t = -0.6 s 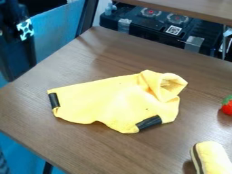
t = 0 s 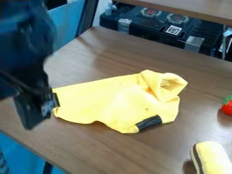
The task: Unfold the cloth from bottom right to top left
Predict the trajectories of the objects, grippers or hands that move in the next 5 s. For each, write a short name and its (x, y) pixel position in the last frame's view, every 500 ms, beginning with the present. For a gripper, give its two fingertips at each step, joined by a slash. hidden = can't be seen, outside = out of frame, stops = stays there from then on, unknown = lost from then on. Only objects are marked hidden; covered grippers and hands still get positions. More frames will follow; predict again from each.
yellow cloth with black tape tabs: (120, 101) (120, 101) (120, 101) (120, 101) (120, 101) (120, 101) (120, 102) (119, 101) (118, 98) (116, 93) (112, 85)
black robot gripper: (13, 96)/(28, 122) (50, 102)/(66, 129) (86, 108)/(104, 136) (112, 111)/(130, 138) (131, 112)/(149, 137) (139, 112)/(152, 131) (145, 121)/(149, 128) (143, 114)/(147, 119) (127, 89)/(131, 91) (112, 68)/(116, 69) (97, 50)/(101, 51)

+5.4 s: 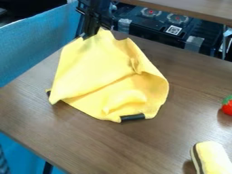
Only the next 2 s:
yellow cloth with black tape tabs: (109, 79) (106, 74) (99, 73) (99, 76) (100, 78)
black robot gripper: (85, 35)/(90, 37) (83, 31)/(88, 32) (80, 28)/(86, 29) (79, 31)/(87, 38) (77, 35)/(88, 47)

